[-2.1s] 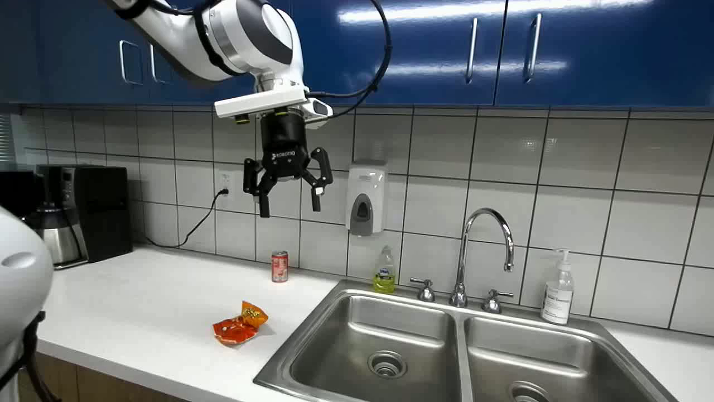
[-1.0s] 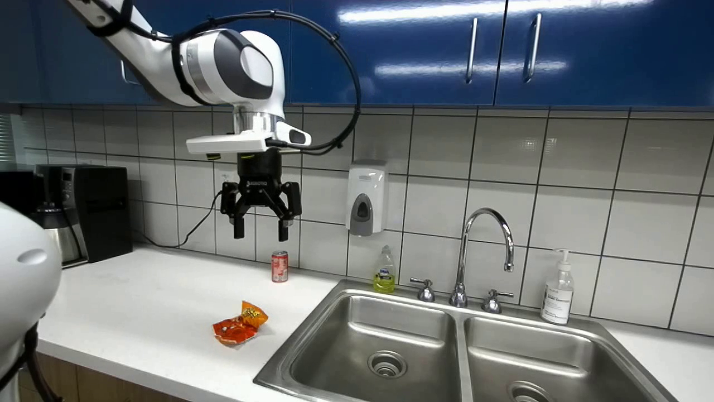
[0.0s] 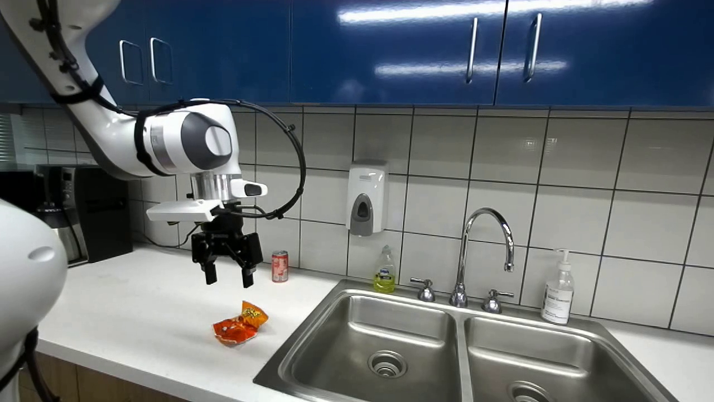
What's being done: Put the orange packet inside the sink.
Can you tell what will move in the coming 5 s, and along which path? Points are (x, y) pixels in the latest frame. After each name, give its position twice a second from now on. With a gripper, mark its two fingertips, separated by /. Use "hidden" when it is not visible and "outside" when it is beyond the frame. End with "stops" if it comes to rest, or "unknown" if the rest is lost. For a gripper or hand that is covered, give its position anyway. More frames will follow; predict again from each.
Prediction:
orange snack packet: (241, 325) (241, 325) (241, 325) (241, 325) (241, 325) (241, 326) (241, 327) (242, 328) (242, 326) (244, 325) (252, 310)
gripper: (249, 285)/(213, 283) (243, 300)/(210, 296) (242, 308)/(210, 303) (242, 315)/(211, 309) (243, 322)/(212, 316) (247, 325)/(218, 319) (252, 328)/(224, 321) (248, 330)/(231, 325) (240, 327)/(239, 327) (240, 326)/(240, 326) (250, 309)/(249, 309)

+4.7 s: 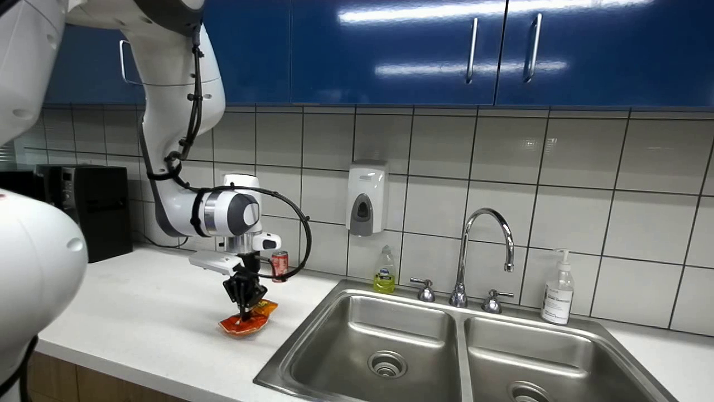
orange snack packet: (249, 319) (257, 302) (295, 293) (324, 312) (354, 332) (379, 353) (382, 377) (382, 387) (383, 390) stops
gripper: (245, 319)/(245, 319) (252, 303)/(252, 303) (291, 294)/(291, 293) (338, 297)/(338, 296) (368, 318)/(367, 317) (376, 355)/(376, 355) (378, 379)/(378, 379) (377, 390)/(377, 390) (384, 393)/(372, 387) (397, 370)/(372, 360) (397, 341)/(368, 334)

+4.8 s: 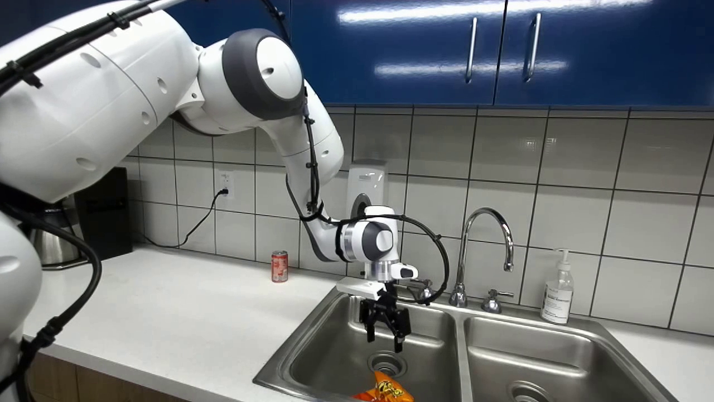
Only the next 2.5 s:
gripper: (399, 353)/(372, 344) (391, 328)/(359, 322) (374, 326)/(337, 319) (352, 330)/(310, 322) (337, 330)/(291, 320) (331, 325)/(283, 315)

